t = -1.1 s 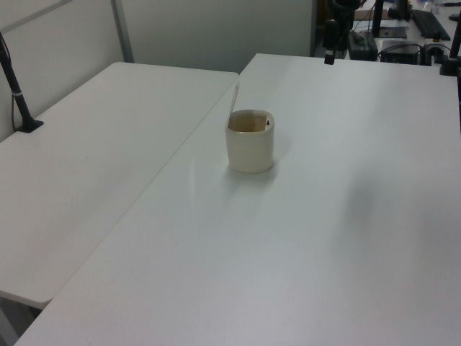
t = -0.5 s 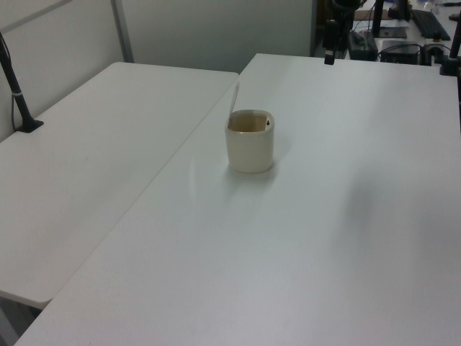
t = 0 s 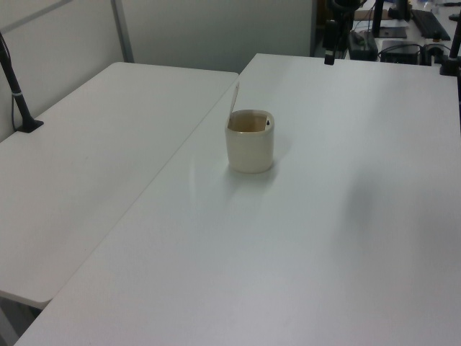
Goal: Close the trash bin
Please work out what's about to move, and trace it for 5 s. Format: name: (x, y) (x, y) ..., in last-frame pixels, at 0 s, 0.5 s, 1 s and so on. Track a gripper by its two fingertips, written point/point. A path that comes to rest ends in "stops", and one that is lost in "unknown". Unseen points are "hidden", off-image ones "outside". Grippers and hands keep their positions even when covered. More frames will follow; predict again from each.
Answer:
cream trash bin lid: (233, 105) (233, 105) (233, 105) (233, 105) (233, 105) (233, 105) (234, 105) (237, 107) (244, 112) (249, 119) (250, 120)
gripper: (340, 52)/(329, 65) (328, 62)/(323, 71) (283, 58)/(282, 58) (244, 59)/(243, 59) (226, 77)/(226, 77) (227, 81)/(226, 81) (230, 88)/(230, 88) (238, 92)/(237, 92) (249, 104)/(249, 103) (256, 116)/(256, 115) (259, 120)/(259, 120)

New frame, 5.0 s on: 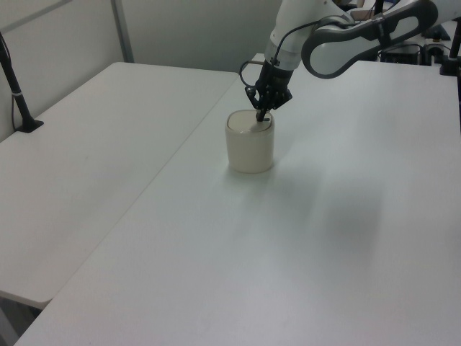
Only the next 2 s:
gripper: (259, 119)/(259, 119) (260, 121)/(260, 121) (272, 97)/(272, 97) (310, 64)/(302, 65) (338, 45)/(314, 52)

